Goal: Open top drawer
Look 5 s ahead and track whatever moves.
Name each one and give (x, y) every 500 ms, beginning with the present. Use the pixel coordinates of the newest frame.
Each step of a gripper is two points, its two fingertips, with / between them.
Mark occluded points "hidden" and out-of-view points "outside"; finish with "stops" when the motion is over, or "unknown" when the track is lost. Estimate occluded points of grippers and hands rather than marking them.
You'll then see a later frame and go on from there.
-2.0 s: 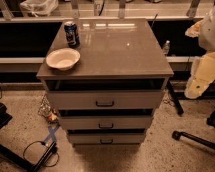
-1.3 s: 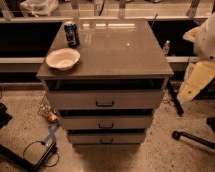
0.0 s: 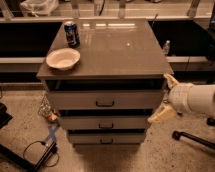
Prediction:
robot gripper: (165, 75)/(149, 121) (161, 76)/(148, 122) (158, 78)/(146, 123) (151, 79)/(143, 122) (145, 81)/(140, 122) (140, 84)/(137, 119) (138, 87)/(133, 113) (137, 89)/(134, 107) (137, 89)/(135, 105) stops

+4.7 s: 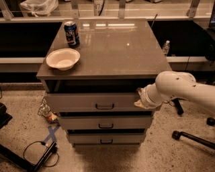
gray top drawer: (105, 96) (105, 96) (105, 96) (105, 96) (105, 96) (105, 96) (105, 96) (105, 96) (105, 96) (105, 97) (105, 101)
robot gripper: (137, 89)/(135, 104) (137, 89)/(135, 104) (137, 89)/(135, 104) (137, 89)/(135, 104) (137, 89)/(135, 104) (137, 89)/(135, 104) (137, 89)/(134, 109) (137, 89)/(134, 114) (138, 89)/(134, 116) (139, 91)/(137, 115) (141, 99)/(141, 113)

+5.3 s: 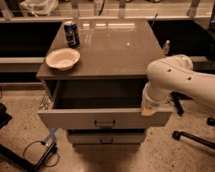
robot gripper: (143, 104)/(143, 114) (144, 106)/(145, 116) (146, 110)/(147, 118) (146, 115)/(148, 121) (146, 124)/(147, 130) (147, 132)/(148, 136) (152, 139)/(154, 144) (153, 122)/(154, 126) (147, 115)/(148, 119) (140, 107)/(142, 111) (134, 107)/(135, 111)

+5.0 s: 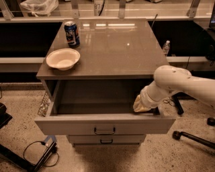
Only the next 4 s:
gray top drawer: (105, 107) (105, 108) (105, 111) (105, 114) (105, 117) (105, 121) (105, 122) (105, 126) (105, 130)
robot gripper: (134, 107)/(135, 111) (134, 112)/(135, 115) (136, 117)/(137, 120) (137, 122)/(139, 126) (139, 129)/(141, 133) (141, 136)/(142, 140) (141, 138)/(143, 142) (141, 127)/(148, 153) (141, 116)/(153, 164)

